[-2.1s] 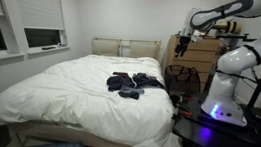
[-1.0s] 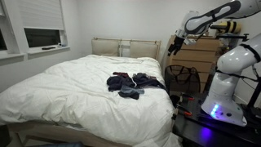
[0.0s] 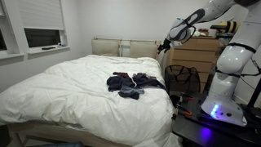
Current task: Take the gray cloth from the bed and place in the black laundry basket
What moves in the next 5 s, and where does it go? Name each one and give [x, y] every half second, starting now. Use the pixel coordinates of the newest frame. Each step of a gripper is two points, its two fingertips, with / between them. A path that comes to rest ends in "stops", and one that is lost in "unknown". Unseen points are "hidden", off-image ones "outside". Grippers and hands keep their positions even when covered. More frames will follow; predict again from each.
dark gray cloth: [143, 78] [143, 78] [143, 78] [143, 78] [143, 78] [143, 78] [143, 78] [143, 78] [143, 77] [143, 75] [146, 71]
gripper: [164, 53]/[159, 54] [160, 54]/[154, 55] [153, 57]/[148, 58] [150, 62]/[145, 63] [148, 68]/[143, 70] [146, 73]/[141, 74] [147, 76]/[142, 77] [146, 76]/[144, 76] [145, 75]/[145, 75] [145, 70]/[145, 70] [149, 58]/[149, 58]

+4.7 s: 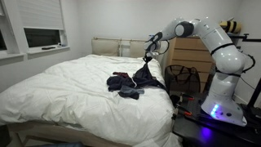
dark gray cloth: [144, 74] [148, 69] [153, 64] [158, 56] [163, 49] [174, 48] [181, 55] [179, 65] [178, 71] [176, 78] [177, 91]
gripper: [147, 64]/[147, 64] [152, 54]/[152, 54] [157, 47]/[157, 47] [162, 37]/[162, 37] [168, 28]/[168, 28] [181, 26]/[180, 26] [187, 34]/[186, 34] [185, 47]/[185, 47] [183, 52]/[182, 53] [183, 56]/[183, 56] [186, 56]/[182, 56]

